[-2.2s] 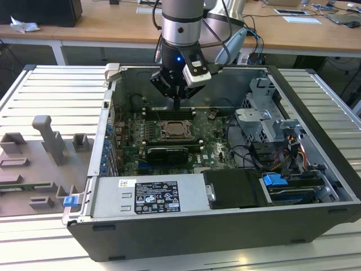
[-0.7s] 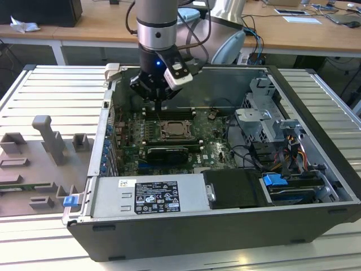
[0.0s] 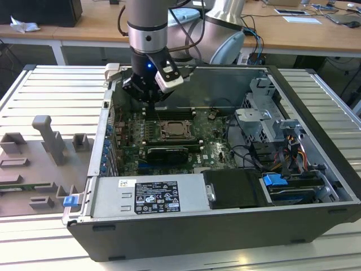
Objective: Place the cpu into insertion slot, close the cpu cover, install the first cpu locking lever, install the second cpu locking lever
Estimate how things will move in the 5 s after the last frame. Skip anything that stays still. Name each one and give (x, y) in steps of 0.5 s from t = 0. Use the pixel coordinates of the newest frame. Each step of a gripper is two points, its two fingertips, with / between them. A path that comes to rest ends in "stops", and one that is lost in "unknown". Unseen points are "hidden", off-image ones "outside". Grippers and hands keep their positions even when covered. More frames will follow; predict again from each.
first metal CPU locking lever: (158, 115) (158, 115) (158, 115) (158, 115) (158, 115) (158, 115) (158, 115) (159, 115) (164, 115) (168, 116) (172, 116)
gripper: (152, 114)/(152, 114) (150, 114)/(149, 114) (149, 112)/(149, 112) (149, 110)/(149, 110) (151, 110)/(151, 110) (151, 110)/(151, 110) (152, 110)/(152, 110) (154, 110)/(154, 110) (161, 110)/(161, 110) (169, 110)/(169, 110) (172, 109)/(171, 109)

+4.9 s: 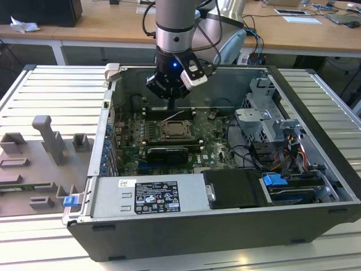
gripper: (172, 109)/(171, 109) (172, 108)/(172, 108) (173, 111)/(173, 111) (174, 113)/(174, 113) (175, 114)/(175, 114) (176, 114)/(176, 114) (177, 114)/(177, 114) (178, 115)/(178, 115) (179, 115)/(179, 115) stops

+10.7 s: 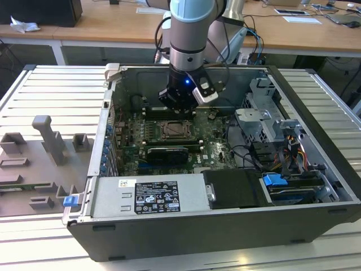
gripper: (181, 119)/(181, 119) (181, 117)/(181, 117) (182, 117)/(181, 117) (182, 118)/(181, 118) (182, 116)/(182, 116) (182, 118)/(182, 118) (183, 122)/(183, 122) (183, 122)/(183, 122) (183, 125)/(183, 125) (183, 125)/(183, 125) (184, 130)/(183, 130)

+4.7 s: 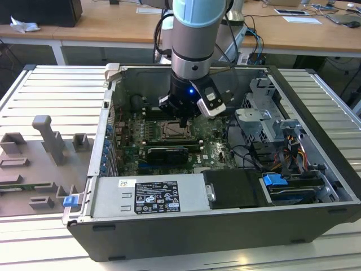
gripper: (184, 128)/(183, 128) (184, 131)/(184, 131) (181, 133)/(181, 133) (170, 135)/(170, 135) (167, 138)/(167, 138) (165, 137)/(165, 137) (162, 138)/(162, 138) stops

